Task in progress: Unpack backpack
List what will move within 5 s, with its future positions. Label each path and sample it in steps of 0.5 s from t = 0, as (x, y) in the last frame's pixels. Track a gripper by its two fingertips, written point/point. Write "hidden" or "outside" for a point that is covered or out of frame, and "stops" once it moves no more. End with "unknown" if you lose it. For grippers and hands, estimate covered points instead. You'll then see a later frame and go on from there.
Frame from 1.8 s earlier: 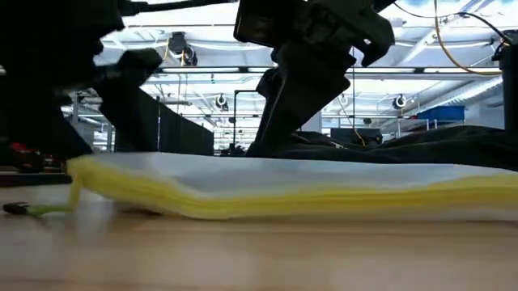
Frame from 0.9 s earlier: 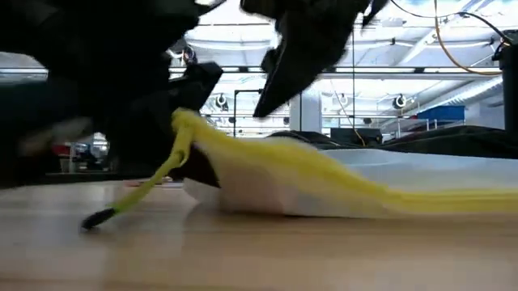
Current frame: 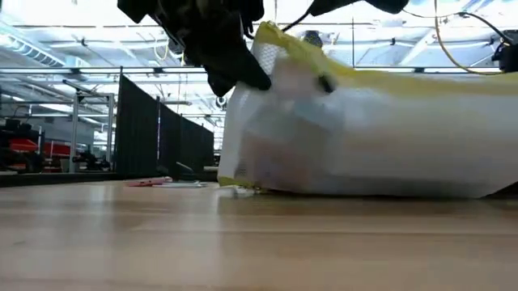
white mesh pouch with yellow zipper: (372, 131) (372, 132) (372, 133) (371, 133) (364, 129) (350, 132) (345, 155) (327, 175) (321, 183) (324, 179) (330, 183)
pink wall charger: (293, 79) (290, 86) (288, 89) (286, 90) (271, 76) (262, 104) (298, 169) (309, 187) (313, 195) (315, 195) (306, 194)
light blue wall charger: (283, 121) (283, 126) (283, 129) (281, 131) (274, 123) (252, 135) hidden (217, 193) (218, 195) (221, 196) (229, 192)
blue and white weekly pill organizer: (413, 133) (413, 135) (413, 136) (411, 136) (403, 139) (381, 145) (380, 163) (358, 177) (350, 183) (351, 182) (350, 186)
left gripper: (268, 87)/(261, 84) (261, 94)/(255, 91) (257, 99)/(251, 95) (251, 100)/(245, 95) (232, 82)/(228, 77) (201, 97)/(203, 91) (198, 101)/(204, 97) (166, 110)/(194, 124) (168, 156)/(201, 158) (180, 191)/(211, 174) (202, 199)/(214, 182)
right gripper: (312, 15)/(320, 12) (278, 41)/(296, 55) (247, 54)/(272, 77) (254, 71)/(266, 75) (323, 82)/(332, 80) outside (414, 110)/(427, 112) (411, 142)/(452, 148) (453, 162)/(494, 166) (484, 165)/(516, 167) (486, 158)/(516, 164)

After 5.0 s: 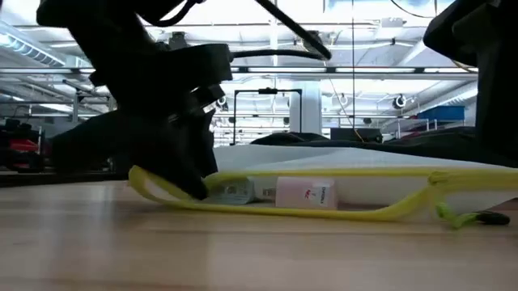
white mesh pouch with yellow zipper: (330, 183) (346, 160) (336, 168) (339, 165) (333, 164) (330, 163) (331, 157) (312, 157) (316, 157) (320, 158) (311, 161)
pink wall charger: (306, 194) (342, 194) (342, 195) (354, 211) (358, 217) stops
light blue wall charger: (229, 192) (250, 190) (249, 190) (248, 190) (235, 189) (228, 189) (236, 189) stops
blue and white weekly pill organizer: (350, 186) (371, 181) (369, 182) (367, 182) (351, 181) (341, 179) (344, 173) (333, 172) (328, 173) (324, 173) (316, 167)
left gripper: (202, 199)/(214, 182) (257, 127)/(258, 120) (234, 135)/(238, 129) (237, 136)/(241, 130) (221, 140)/(227, 135) (214, 139)/(221, 135) (228, 115)/(234, 110) (228, 114)/(234, 110) (233, 117)/(239, 112) (239, 120)/(244, 114) (237, 121)/(242, 116)
right gripper: (486, 158)/(516, 164) (403, 71)/(413, 73) (279, 171)/(311, 175) (290, 134)/(322, 151) (265, 127)/(294, 141) (257, 143)/(281, 148) (282, 156)/(303, 155) (294, 156)/(317, 154) (296, 164)/(321, 163) (298, 172)/(325, 171) (257, 157)/(284, 163)

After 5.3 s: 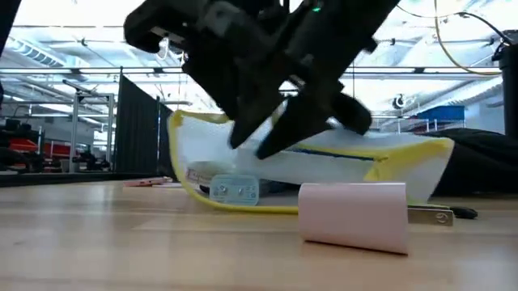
white mesh pouch with yellow zipper: (306, 163) (293, 165) (306, 160) (299, 162) (287, 164) (274, 165) (270, 166) (269, 163) (270, 157) stops
light blue wall charger: (235, 191) (219, 187) (245, 176) (244, 176) (232, 177) (220, 179) (208, 185) stops
blue and white weekly pill organizer: (312, 164) (306, 170) (314, 168) (307, 167) (296, 168) (285, 169) (276, 171) (269, 170) stops
left gripper: (236, 122)/(241, 117) (224, 129)/(230, 124) (222, 129)/(227, 124) (223, 131)/(228, 125) (214, 135)/(220, 129) (206, 139)/(211, 133) (200, 137)/(206, 132) (192, 128)/(198, 123) (207, 107)/(216, 101) (213, 107)/(220, 106) (219, 108)/(224, 110)
right gripper: (233, 147)/(260, 158) (217, 167)/(247, 176) (258, 143)/(287, 159) (239, 135)/(265, 147) (229, 146)/(255, 156) (220, 157)/(244, 165) (213, 161)/(232, 167) (228, 138)/(244, 144) (262, 115)/(272, 117) (256, 102)/(268, 106) (251, 88)/(264, 94)

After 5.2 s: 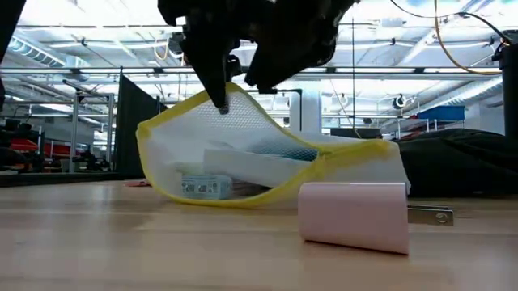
white mesh pouch with yellow zipper: (267, 153) (271, 155) (269, 155) (264, 154) (263, 147) (263, 146) (261, 146) stops
light blue wall charger: (206, 187) (206, 187) (206, 187) (206, 187) (183, 183) (183, 175) (141, 185) (149, 187) (150, 186) (34, 196) (3, 198)
blue and white weekly pill organizer: (267, 167) (268, 167) (267, 167) (266, 165) (260, 160) (259, 160) (256, 159) (254, 161) (253, 162) (248, 162) (248, 162)
left gripper: (221, 108)/(226, 112) (224, 111)/(228, 113) (209, 100)/(214, 98) (180, 49)/(186, 44) (188, 105)/(204, 94) (190, 162)/(218, 153) (144, 197)/(161, 192) (186, 148)/(202, 139) (186, 167)/(198, 163) (112, 203)/(123, 199) (136, 185)/(148, 180)
right gripper: (248, 83)/(262, 90) (256, 115)/(263, 116) (258, 127)/(263, 126) (257, 116)/(262, 116) (251, 86)/(255, 86) (249, 80)/(253, 79) (248, 80)/(253, 79) (248, 81)/(252, 80) (248, 82)/(252, 81) (248, 84)/(252, 83) (254, 88)/(258, 87)

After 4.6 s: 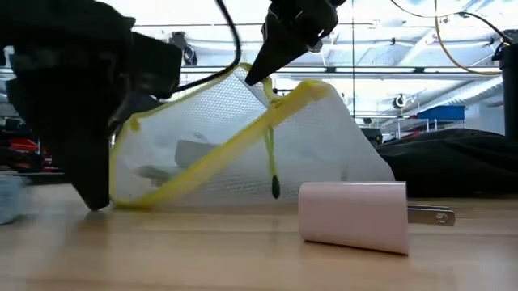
white mesh pouch with yellow zipper: (254, 145) (259, 147) (264, 148) (269, 150) (281, 151) (284, 141) (286, 129) (257, 129) (257, 150) stops
blue and white weekly pill organizer: (246, 162) (249, 162) (252, 162) (259, 163) (277, 159) (276, 125) (269, 85) (236, 31) (173, 136) (165, 137) (157, 139)
left gripper: (95, 209)/(105, 205) (146, 178)/(159, 174) (197, 148)/(213, 142) (226, 161)/(247, 148) (257, 170)/(271, 156) (252, 131)/(260, 120) (237, 81)/(240, 73) outside outside outside (154, 129)/(166, 121)
right gripper: (248, 84)/(252, 83) (256, 89)/(260, 88) (264, 94)/(268, 94) (267, 99)/(271, 97) (277, 90)/(281, 89) (294, 83)/(298, 82) (312, 77)/(316, 76) (317, 77)/(322, 76) (298, 101)/(303, 99) (293, 102)/(298, 101) (289, 103)/(294, 102)

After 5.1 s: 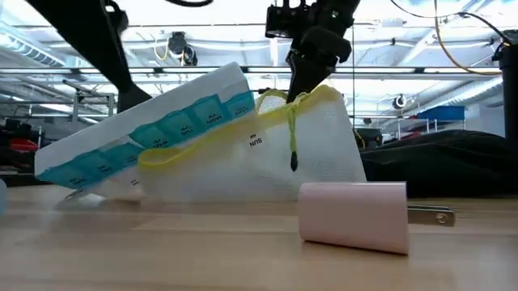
white mesh pouch with yellow zipper: (256, 152) (263, 152) (270, 152) (272, 150) (274, 149) (269, 155) (267, 160) (267, 161) (272, 164) (274, 165) (274, 168)
blue and white weekly pill organizer: (155, 139) (188, 154) (220, 170) (221, 170) (223, 171) (217, 172) (216, 173) (222, 172) (245, 163) (259, 146) (249, 154)
left gripper: (154, 129)/(166, 121) (185, 154)/(189, 143) (215, 179)/(212, 166) (218, 180)/(215, 166) (220, 180)/(217, 166) (217, 181)/(213, 166) (214, 182)/(211, 165) (222, 186)/(223, 162) (238, 165)/(244, 141) (268, 133)/(269, 120) (273, 148)/(278, 136)
right gripper: (288, 103)/(293, 102) (282, 101)/(287, 100) (277, 99)/(281, 99) (282, 89)/(287, 88) (287, 78)/(292, 77) (266, 154)/(274, 154) (264, 164)/(272, 164) (271, 166)/(280, 166) (302, 168)/(310, 166) (309, 165)/(317, 162) (308, 163)/(316, 161)

